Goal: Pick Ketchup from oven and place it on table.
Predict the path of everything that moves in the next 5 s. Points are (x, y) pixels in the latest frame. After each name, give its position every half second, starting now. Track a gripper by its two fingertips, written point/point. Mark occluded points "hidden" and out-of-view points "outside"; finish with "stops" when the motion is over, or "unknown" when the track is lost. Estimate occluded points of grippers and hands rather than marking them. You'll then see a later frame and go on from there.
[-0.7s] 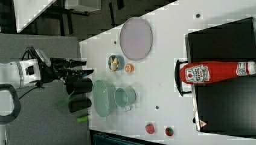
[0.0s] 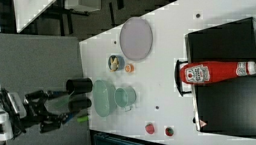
red ketchup bottle: (215, 72) (215, 72) (215, 72) (215, 72) (217, 73) (223, 75) (183, 66) (144, 58) (104, 50) (118, 60) (132, 70)
black robot gripper: (68, 93)/(76, 114) (119, 81)/(130, 105) (164, 71)/(175, 100) (189, 66)/(197, 93) (197, 64)/(202, 87) (203, 67)/(207, 86) (166, 63)/(173, 80) (130, 58)/(140, 74) (93, 54)/(106, 68) (109, 64)/(121, 76) (125, 73)/(135, 83)

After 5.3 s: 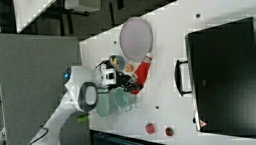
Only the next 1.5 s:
red ketchup bottle: (140, 76) (149, 78) (154, 79) (160, 81)
black robot gripper: (134, 79)/(144, 87) (125, 74)/(136, 83) (104, 65)/(116, 76) (84, 56)/(97, 69)

